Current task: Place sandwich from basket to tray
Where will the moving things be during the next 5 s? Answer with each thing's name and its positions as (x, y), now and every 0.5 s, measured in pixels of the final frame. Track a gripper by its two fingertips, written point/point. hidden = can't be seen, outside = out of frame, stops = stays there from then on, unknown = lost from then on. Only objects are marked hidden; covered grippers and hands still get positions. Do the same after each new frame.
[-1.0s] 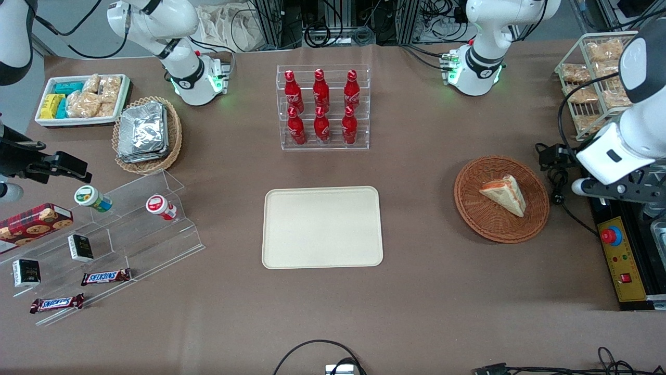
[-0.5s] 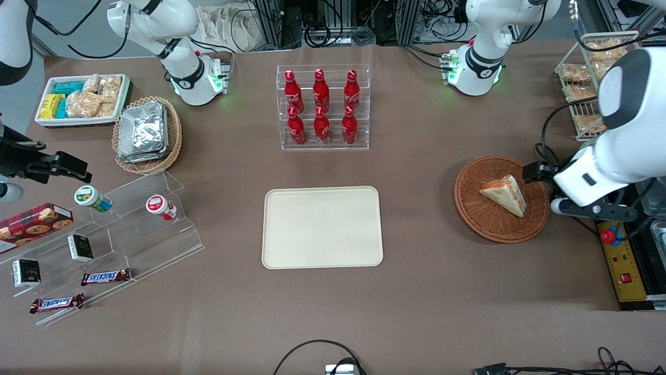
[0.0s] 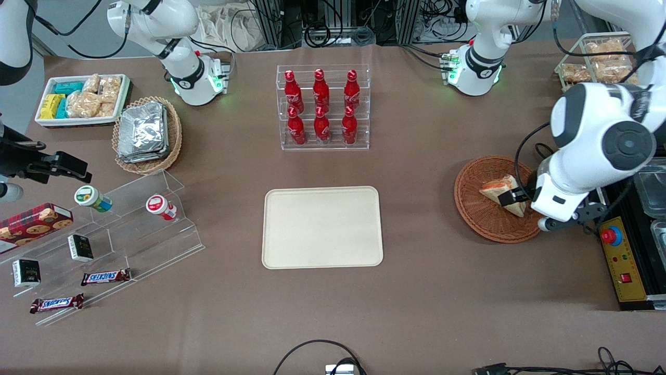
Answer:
triangular sandwich: (505, 195) (505, 195) (505, 195) (505, 195) (501, 198) (495, 202) (489, 207) (434, 214) hidden hidden hidden
gripper: (506, 202)/(539, 191) (502, 193)/(523, 173) (504, 189)/(520, 167) (501, 192)/(516, 170) (499, 195)/(507, 181) (497, 197)/(503, 188) (490, 200)/(494, 195) (417, 205)/(423, 203) (362, 219)/(368, 219) (359, 223)/(373, 221) (361, 223)/(389, 219)

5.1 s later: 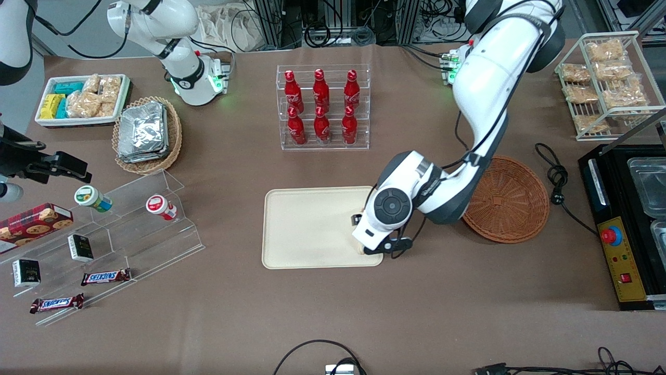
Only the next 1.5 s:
gripper: (365, 222)/(394, 217) (410, 204)/(443, 198) (449, 180)/(483, 177) (501, 179)/(538, 177)

